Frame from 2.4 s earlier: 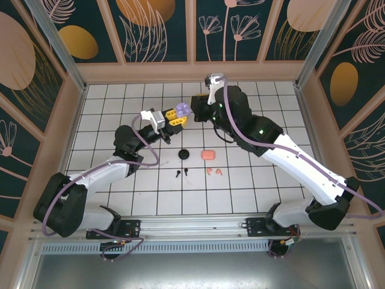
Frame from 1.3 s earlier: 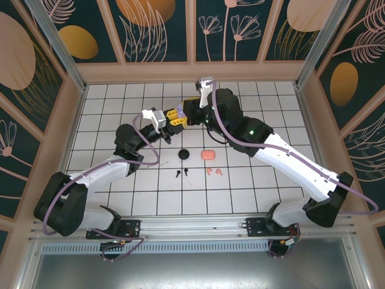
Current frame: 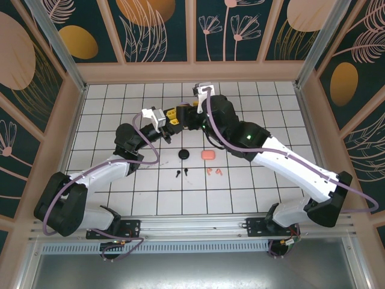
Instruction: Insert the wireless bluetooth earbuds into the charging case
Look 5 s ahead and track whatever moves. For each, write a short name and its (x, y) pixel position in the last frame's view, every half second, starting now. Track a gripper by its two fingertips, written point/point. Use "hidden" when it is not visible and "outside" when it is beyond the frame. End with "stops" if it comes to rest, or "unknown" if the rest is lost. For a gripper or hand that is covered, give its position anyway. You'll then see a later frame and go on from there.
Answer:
purple round charging case: hidden (183, 110) (184, 111) (185, 114) (179, 112) (172, 121) (170, 124) (170, 126) stops
robot's left gripper: (185, 113)/(187, 116) (185, 112)/(187, 116) (185, 113)/(187, 117) (187, 116)/(189, 120) (181, 112)/(183, 114) (170, 123)/(172, 123) (174, 126)/(176, 126) (169, 129)/(173, 127) (160, 126)/(170, 123) (144, 106)/(160, 104) (132, 108)/(150, 102)
robot's right gripper: (180, 107)/(194, 104) (193, 85)/(198, 85) (181, 94)/(181, 94) (188, 108)/(188, 108) (210, 124)/(218, 125) (209, 145)/(218, 147) (208, 146)/(217, 148) (207, 142)/(218, 144) (208, 139)/(221, 141) (211, 144)/(226, 146) (211, 149)/(226, 151)

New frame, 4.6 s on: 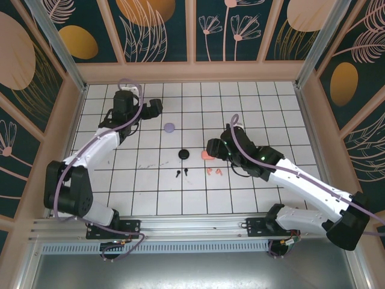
pink charging case: (208, 155) (208, 155) hidden (208, 155) (208, 155) (208, 155) (208, 155) (208, 154) hidden hidden (195, 114)
robot's left gripper: (139, 106)/(158, 103) (130, 108)/(148, 102) (128, 111)/(144, 103) (131, 116)/(145, 106) (136, 119)/(149, 110) (137, 120)/(150, 112) (138, 120)/(151, 113) (138, 121)/(151, 114) (148, 126)/(160, 123) (172, 128)/(180, 130) (184, 125)/(189, 126)
robot's right gripper: (211, 145)/(226, 147) (210, 150)/(226, 152) (207, 156)/(224, 157) (203, 154)/(218, 154) (202, 155)/(217, 155) (202, 155)/(216, 156) (202, 154)/(216, 156) (204, 154)/(215, 156) (203, 146)/(213, 149) (201, 114)/(210, 120) (195, 107)/(201, 115)

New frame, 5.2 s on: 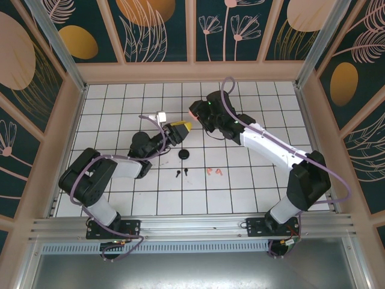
pink charging case: (195, 114) (192, 114) (192, 114) (192, 115) (194, 116) (197, 117) (199, 120) (201, 124) stops
robot's left gripper: (186, 122)/(191, 124) (190, 120)/(194, 121) (192, 115)/(195, 117) (194, 115)/(195, 116) (194, 115)/(195, 115) (196, 118)/(197, 119) (201, 126)/(202, 128) (202, 129)/(203, 130) (201, 128)/(202, 129) stops
robot's right gripper: (193, 109)/(199, 117) (190, 109)/(196, 117) (190, 110)/(196, 118) (191, 110)/(197, 118) (191, 105)/(200, 117) (217, 108)/(226, 119) (210, 120)/(222, 122) (205, 125)/(215, 125) (208, 126)/(217, 127) (215, 129)/(223, 130) (211, 129)/(216, 129)

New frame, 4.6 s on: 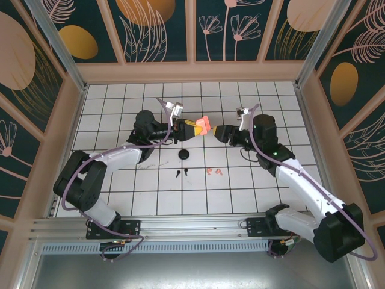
pink charging case: (203, 125) (203, 124) (203, 123) (203, 123) (202, 123) (202, 123) (206, 121) (211, 117) (208, 120) (201, 124) (196, 125)
robot's left gripper: (201, 127)/(201, 129) (201, 125)/(201, 127) (201, 125)/(201, 126) (201, 125)/(201, 127) (201, 126)/(201, 127) (201, 125)/(201, 126) (199, 121)/(202, 125) (187, 112)/(193, 119) (190, 116)/(194, 124) (190, 123)/(192, 130) (192, 124)/(193, 130)
robot's right gripper: (214, 129)/(221, 129) (210, 129)/(215, 128) (209, 127)/(213, 127) (208, 126)/(211, 126) (207, 125)/(210, 125) (209, 124)/(209, 124) (211, 121)/(212, 121) (221, 118)/(221, 118) (217, 120)/(217, 120) (208, 126)/(208, 126) (201, 125)/(201, 125)

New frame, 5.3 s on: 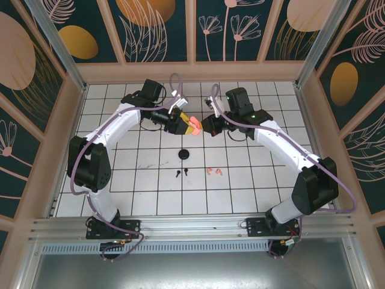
pink charging case: (195, 126) (194, 125) (194, 125) (184, 116) (167, 106) (165, 105) (163, 104) stops
robot's left gripper: (192, 124)/(193, 129) (192, 126)/(193, 128) (192, 127)/(192, 129) (183, 118)/(184, 120) (167, 109)/(170, 111) (162, 108)/(164, 109) stops
robot's right gripper: (201, 125)/(201, 125) (200, 124)/(201, 124) (204, 122)/(212, 119) (213, 145)/(224, 145) (205, 167)/(216, 168) (204, 163)/(213, 166) (204, 164)/(213, 166) (205, 166)/(214, 168) stops

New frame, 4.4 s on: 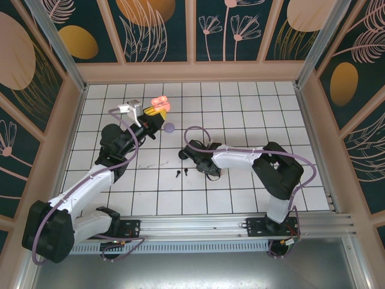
pink charging case: (161, 104) (161, 102) (162, 100) (165, 98) (179, 95) (190, 93) stops
robot's left gripper: (161, 108)/(164, 109) (160, 108)/(163, 109) (161, 108)/(164, 109) (164, 101)/(166, 103) (179, 96)/(182, 99) (189, 95)/(191, 99) (190, 94)/(193, 97) stops
robot's right gripper: (206, 166)/(213, 168) (206, 167)/(211, 168) (205, 156)/(209, 158) (211, 119)/(216, 120) (209, 81)/(214, 81) (199, 80)/(203, 78) (197, 82)/(201, 80) (189, 86)/(191, 84) stops

